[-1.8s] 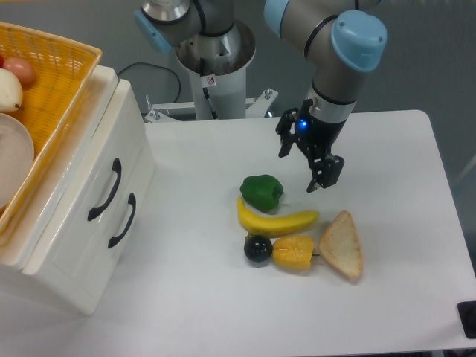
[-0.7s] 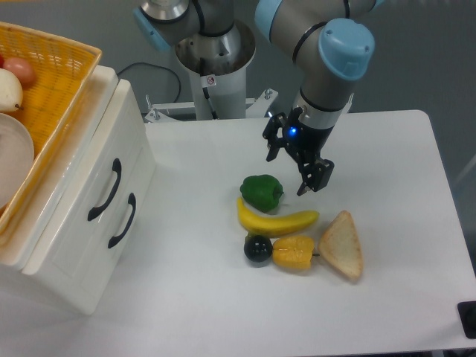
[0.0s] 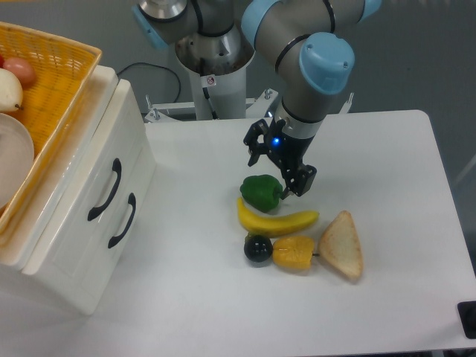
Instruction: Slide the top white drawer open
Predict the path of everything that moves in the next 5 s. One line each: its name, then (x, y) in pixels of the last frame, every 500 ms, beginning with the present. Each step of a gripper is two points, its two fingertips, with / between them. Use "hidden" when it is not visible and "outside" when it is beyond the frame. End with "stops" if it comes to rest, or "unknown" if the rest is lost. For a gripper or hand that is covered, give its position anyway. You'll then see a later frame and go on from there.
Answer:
gripper: (283, 195)/(252, 166) (279, 193)/(243, 168) (261, 199)/(221, 180) (244, 201)/(202, 187) (218, 198)/(176, 183) (192, 201)/(150, 183) (180, 200)/(138, 180) (171, 202)/(130, 181) (162, 203)/(121, 183) (159, 204)/(118, 184) (156, 205)/(115, 185)

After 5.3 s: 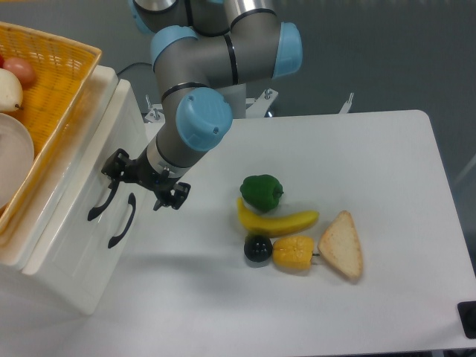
top white drawer: (74, 184) (74, 184) (74, 184) (74, 184) (74, 184) (74, 184) (74, 184) (77, 184) (79, 186) (82, 186) (87, 187)
gripper: (154, 206)/(113, 185) (152, 207)/(111, 186) (150, 207)/(109, 187) (148, 208)/(107, 188) (148, 209)/(108, 188) (149, 211)/(108, 191) (150, 213)/(110, 193) (153, 217)/(112, 196) (154, 219)/(114, 198) (158, 221)/(117, 200) (166, 222)/(124, 201)

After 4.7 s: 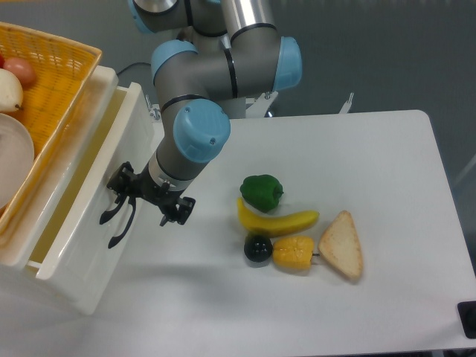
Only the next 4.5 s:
top white drawer: (84, 187) (89, 188) (95, 190) (100, 191) (104, 192) (108, 193) (110, 194) stops
gripper: (161, 221)/(120, 201) (166, 222)/(125, 201) (174, 227)/(134, 205) (179, 228)/(139, 206) (184, 229)/(144, 207) (190, 229)/(150, 207) (196, 231)/(155, 208) (202, 232)/(162, 209) (218, 232)/(177, 210) (249, 225)/(212, 199)

